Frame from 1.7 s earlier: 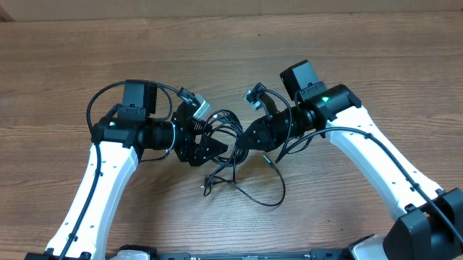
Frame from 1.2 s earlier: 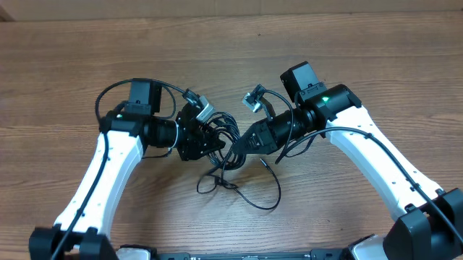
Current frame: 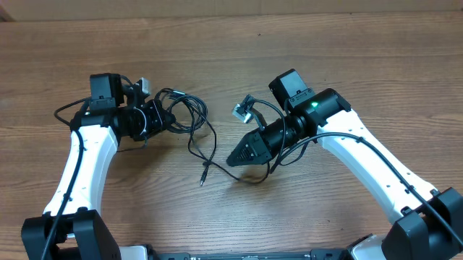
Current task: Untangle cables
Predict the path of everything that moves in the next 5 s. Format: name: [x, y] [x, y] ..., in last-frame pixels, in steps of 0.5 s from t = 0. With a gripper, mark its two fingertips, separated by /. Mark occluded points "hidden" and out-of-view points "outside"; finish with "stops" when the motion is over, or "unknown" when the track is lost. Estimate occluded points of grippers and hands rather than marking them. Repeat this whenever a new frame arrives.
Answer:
black cable with silver plug: [190, 120] [204, 127] [212, 131] [211, 131] [211, 132] [207, 130] [203, 125] [207, 127] [209, 129] stops
black USB cable: [216, 146] [225, 146] [231, 150] [231, 150] [231, 151] [229, 151] [227, 148] [229, 148] [231, 149] [232, 149] [235, 145]
black USB cable: [193, 126] [207, 130] [214, 134] [213, 134] [213, 135] [210, 133] [206, 128] [210, 130] [212, 131] [213, 132] [218, 130]
robot's left gripper: [173, 119]/[174, 118] [194, 122]/[194, 122] [203, 127]/[203, 127] [204, 127]/[204, 127] [210, 125]/[210, 125] [199, 124]/[200, 124] [193, 121]/[193, 121] [204, 124]/[204, 124] [206, 124]/[206, 124] [207, 124]/[207, 124] [210, 129]/[210, 129]
robot's right gripper: [231, 163]/[231, 163] [229, 152]/[245, 141] [228, 135]/[240, 128] [229, 128]/[229, 128] [202, 146]/[202, 146] [216, 151]/[218, 150] [233, 149]/[250, 144] [227, 131]/[247, 128] [237, 120]/[255, 118] [231, 127]/[248, 125] [231, 119]/[246, 117]

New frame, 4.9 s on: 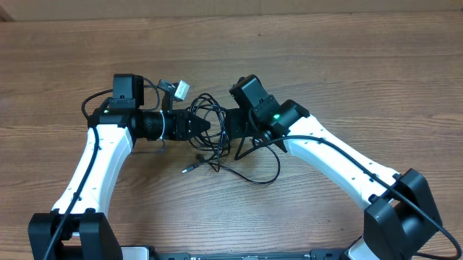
black cable with silver plug: [209, 129] [220, 127] [225, 126] [223, 126] [222, 130] [218, 133] [218, 133] [219, 133] [216, 137] [204, 130] [167, 118]
black USB cable: [232, 149] [248, 127] [258, 117] [259, 124] [257, 129] [250, 129] [250, 129] [250, 129] [250, 130] [248, 127] [251, 122]
black USB cable: [213, 132] [237, 124] [251, 120] [250, 122] [248, 125] [242, 126] [242, 126] [243, 126] [243, 128] [242, 124] [253, 120]
robot's left gripper: [209, 125]/[209, 125] [211, 136]/[211, 136] [208, 140]/[208, 140] [207, 134]/[208, 134] [199, 128]/[210, 126] [191, 135]/[196, 134] [191, 130]/[198, 129] [204, 141]/[204, 141] [202, 138]/[202, 138] [204, 136]/[204, 136] [133, 93]/[133, 93]
robot's right gripper: [229, 123]/[244, 121] [262, 102]/[263, 102] [308, 98]/[314, 101] [300, 112]/[309, 116] [263, 143]/[279, 146] [244, 144]/[270, 147] [243, 143]/[270, 146] [242, 141]/[272, 144] [226, 113]/[254, 117] [203, 111]/[217, 117] [286, 129]/[286, 129]

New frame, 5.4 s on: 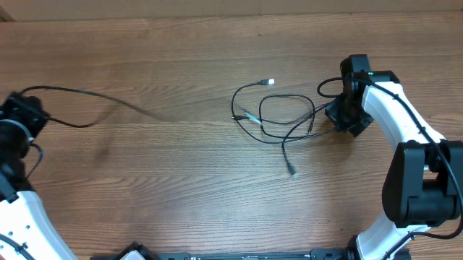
black cable with silver plug: [78, 105] [33, 114] [22, 143] [17, 174] [20, 209] [11, 148] [28, 160] [19, 159] [14, 189] [13, 188] [20, 176]
robot's left gripper: [36, 101]/[36, 101] outside outside outside outside outside outside outside outside outside outside
robot's right gripper: [339, 126]/[339, 126] [338, 124]/[344, 129] [329, 116]/[355, 138] [328, 106]/[353, 128] stops

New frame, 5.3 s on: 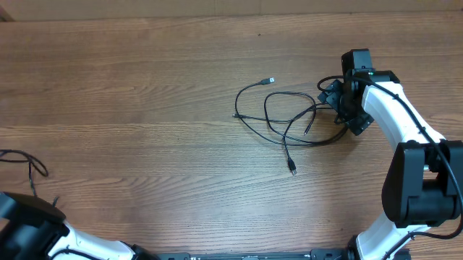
black cable with silver plug: [26, 168] [28, 163] [34, 160] [33, 164] [30, 166] stops
robot's left gripper: outside outside [10, 194]/[18, 170] [7, 188]/[15, 154] outside [43, 88]/[56, 46] [168, 74]/[196, 45] [243, 103]/[270, 81] [244, 122]/[266, 101] [243, 135]/[259, 119] [248, 134]/[248, 133]

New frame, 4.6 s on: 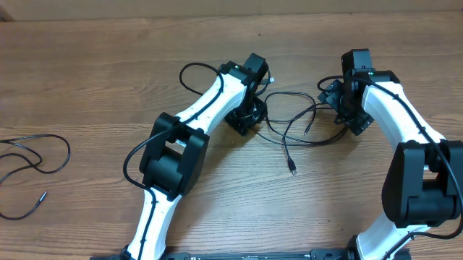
black USB cable: [279, 119] [276, 120] [232, 110] [207, 104] [211, 101] [213, 99] [213, 98] [213, 97] [212, 97] [200, 101] [208, 112]
black USB cable: [297, 124] [295, 123] [250, 124] [223, 124] [223, 122] [223, 120] stops
robot's left gripper: [248, 134]/[259, 124] [241, 126]/[242, 125] [186, 58]/[186, 58] [186, 57]/[186, 56] [207, 26]/[207, 26] [211, 7]/[211, 7] [208, 2]/[208, 2] outside outside [142, 26]/[142, 26] [161, 52]/[161, 51]
robot's right gripper: [328, 102]/[352, 125] [328, 102]/[352, 125] [328, 102]/[352, 125] [321, 111]/[345, 134] [267, 120]/[292, 138] [226, 119]/[251, 137] [216, 128]/[230, 145] [214, 119]/[224, 139] [217, 123]/[217, 123] [228, 117]/[228, 117] [240, 94]/[240, 94]

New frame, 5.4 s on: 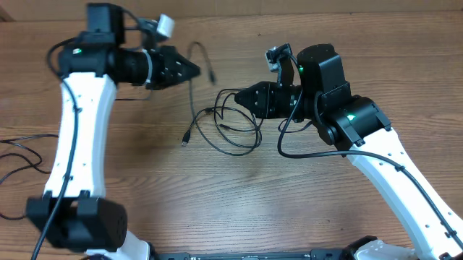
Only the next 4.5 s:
black USB cable: [220, 123] [224, 129] [229, 136] [232, 138] [232, 140] [232, 140] [232, 140] [234, 142] [232, 139] [230, 132]
robot's left gripper: [201, 72]/[201, 72] [222, 94]/[222, 94] [223, 102]/[224, 104] [228, 107]/[229, 109] [228, 107]/[229, 109] [229, 108]/[229, 113] [231, 106]/[231, 111] [239, 109]/[239, 113] [236, 115]/[236, 116] [230, 110]/[230, 110]
robot's right gripper: [238, 98]/[239, 98] [237, 104]/[237, 104] [237, 105]/[237, 105] [236, 106]/[236, 106] [231, 115]/[231, 115] [237, 110]/[237, 110] [231, 115]/[231, 115] [231, 114]/[231, 114] [238, 104]/[246, 109] [256, 96]/[285, 110]

